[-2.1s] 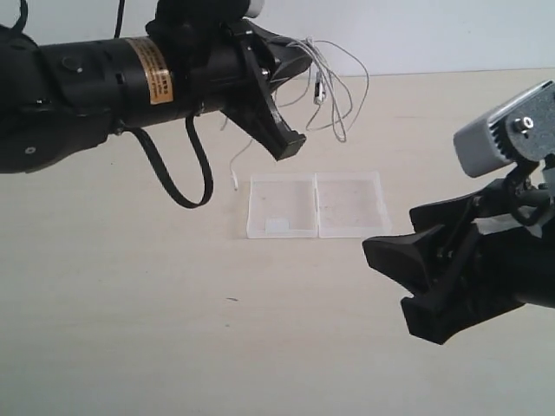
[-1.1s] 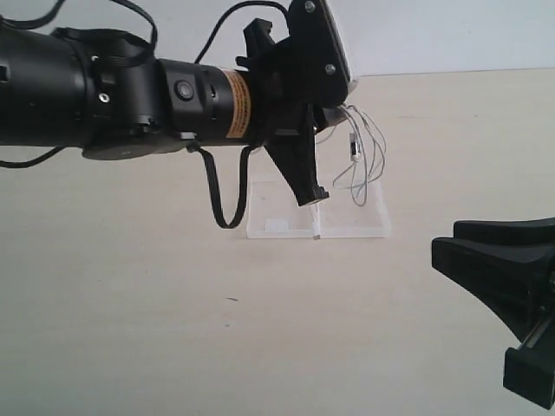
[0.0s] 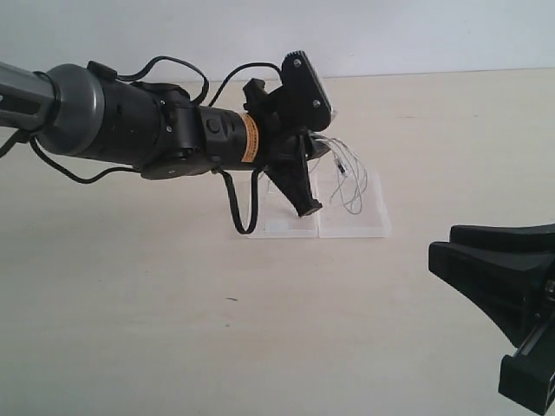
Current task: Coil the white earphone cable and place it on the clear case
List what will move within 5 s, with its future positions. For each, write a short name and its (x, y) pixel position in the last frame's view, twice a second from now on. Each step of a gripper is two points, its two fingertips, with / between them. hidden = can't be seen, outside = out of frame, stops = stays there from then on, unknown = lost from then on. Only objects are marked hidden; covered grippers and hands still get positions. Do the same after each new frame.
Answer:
white earphone cable: (335, 173) (330, 183) (330, 188) (325, 199) (322, 201) (319, 202) (317, 203) (317, 204) (313, 210) (310, 214) (309, 216)
left gripper: (330, 148)/(326, 141) (328, 162)/(324, 156) (327, 170)/(323, 164) (330, 191)/(323, 182) (326, 202)/(306, 180) (321, 204)/(296, 180) (316, 205)/(288, 182) (315, 199)/(286, 180) (331, 195)/(299, 175) (324, 157)/(294, 137) (276, 135)/(258, 113)
right gripper: (429, 253)/(451, 233) (428, 248)/(450, 228) (428, 248)/(450, 228) (427, 248)/(451, 227) (422, 247)/(455, 221) (407, 249)/(443, 222) (395, 252)/(434, 223) (395, 255)/(434, 226) (397, 260)/(435, 231) (398, 264)/(436, 236) (408, 263)/(441, 236)

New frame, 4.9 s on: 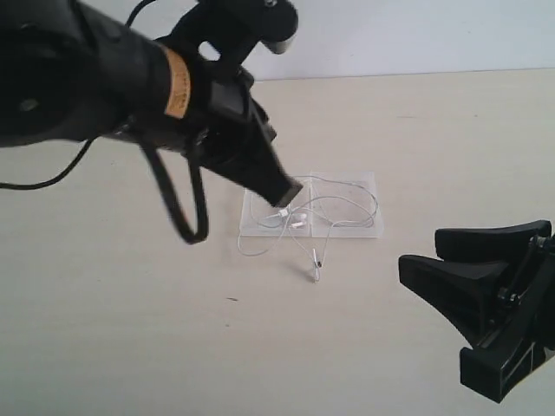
right gripper: (399, 266)/(435, 238) (443, 250)/(466, 225) (469, 246)/(482, 222) (467, 253)/(480, 230) outside outside (483, 232)/(498, 211) outside outside outside outside

